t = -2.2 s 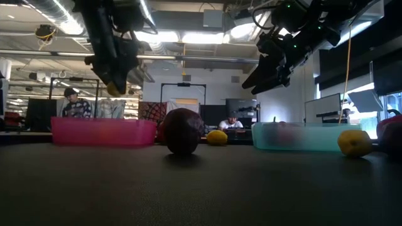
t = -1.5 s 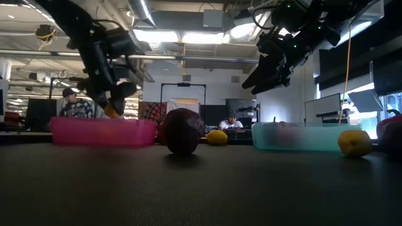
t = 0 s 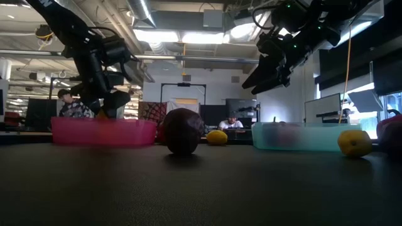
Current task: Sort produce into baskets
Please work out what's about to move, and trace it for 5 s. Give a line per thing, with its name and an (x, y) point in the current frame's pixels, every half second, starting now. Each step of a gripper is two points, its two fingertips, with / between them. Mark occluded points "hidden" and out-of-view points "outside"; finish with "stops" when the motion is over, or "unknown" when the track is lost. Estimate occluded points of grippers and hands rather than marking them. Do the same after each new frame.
yellow lemon: (106, 117) (99, 121) (81, 134) (76, 135) stops
left gripper: (99, 117)/(114, 121) (96, 117)/(112, 122) (97, 119)/(116, 122) (110, 118)/(130, 119) (123, 106)/(142, 100) (133, 94)/(150, 85) stops
right gripper: (242, 87)/(252, 93) (242, 87)/(252, 93) (241, 85)/(251, 91) (235, 77)/(246, 84) (234, 77)/(247, 82) (227, 89)/(240, 92) (208, 104)/(221, 104) (207, 127)/(220, 127) (212, 133)/(226, 131) (214, 136)/(226, 133) (215, 136)/(224, 134)

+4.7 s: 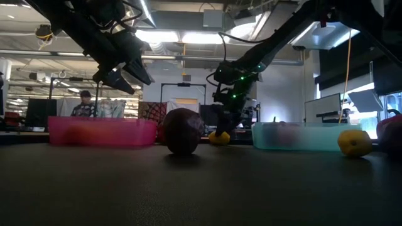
yellow lemon: (219, 138) (219, 138) (213, 132) (201, 134) hidden hidden hidden hidden hidden hidden hidden
right gripper: (215, 136)/(224, 134) (215, 136)/(224, 134) (211, 129)/(218, 128) (198, 104)/(203, 104) (191, 107)/(198, 108) (188, 118)/(199, 120) (191, 130)/(204, 131) (191, 133)/(203, 133) (192, 130)/(204, 129) (192, 131)/(204, 131) (192, 133)/(204, 132)

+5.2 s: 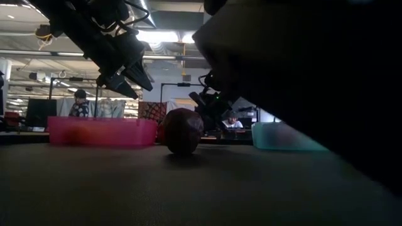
yellow lemon: hidden hidden (193, 137) (193, 137) (193, 137) (193, 137) (192, 117) (190, 92) (163, 78) (134, 84) (118, 110)
left gripper: (138, 99)/(151, 90) (145, 95)/(160, 86) (166, 95)/(184, 87) (183, 106)/(200, 102) (183, 125)/(200, 122) (186, 134)/(198, 132) (186, 115)/(196, 114) (184, 91)/(194, 91) (158, 76)/(168, 76) (129, 82)/(140, 83) (113, 107)/(125, 110)
right gripper: (192, 133)/(203, 133) (197, 115)/(207, 117) (221, 78)/(228, 83) (249, 69)/(254, 76) (258, 84)/(261, 89) stops

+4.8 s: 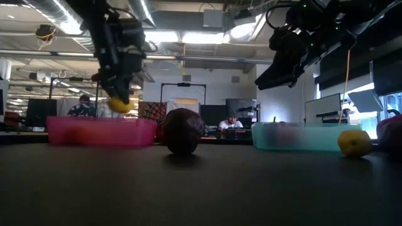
yellow lemon: (120, 104) (114, 118) (112, 133) (111, 136) stops
left gripper: (116, 102)/(127, 104) (109, 116)/(121, 119) (120, 109)/(131, 107) (144, 102)/(152, 96) (171, 96)/(177, 84) (187, 107)/(190, 96) (184, 119)/(195, 109) (183, 124)/(197, 115) (185, 122)/(194, 117) (186, 120)/(193, 117) (188, 117)/(196, 114)

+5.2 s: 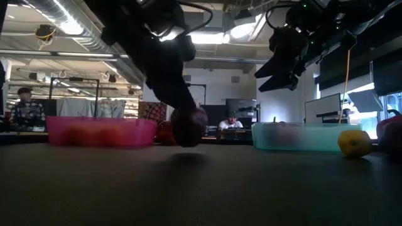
dark red apple: (188, 126) (195, 132) (193, 132) (172, 133) (158, 133) (154, 132) (151, 132) (171, 134) (174, 134) (169, 134) (178, 117)
left gripper: (188, 116)/(197, 113) (193, 122)/(202, 119) (191, 122)/(203, 116) (177, 125)/(196, 123) (166, 113)/(178, 113) (146, 112)/(156, 112) (144, 146)/(157, 133) (148, 146)/(161, 136) (155, 144)/(167, 134) (154, 143)/(166, 134) (167, 125)/(176, 117)

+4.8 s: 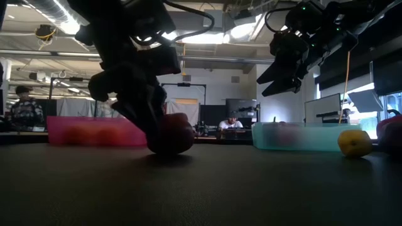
dark red apple: (170, 134) (190, 92) (209, 50) (222, 20) (224, 14) (232, 12) (273, 12) (325, 14) hidden hidden hidden
left gripper: (157, 141)/(167, 134) (181, 101)/(189, 91) (205, 61)/(212, 48) (222, 33)/(225, 18) (224, 29)/(225, 10) (209, 31)/(213, 8) (191, 38)/(197, 13) (183, 47)/(188, 23) stops
right gripper: (257, 82)/(263, 95) (253, 53)/(255, 75) (248, 25)/(247, 55) (239, 5)/(235, 40) (224, 3)/(227, 35) (228, 2)/(236, 30) (268, 1)/(270, 28) (320, 1)/(309, 30) outside outside outside

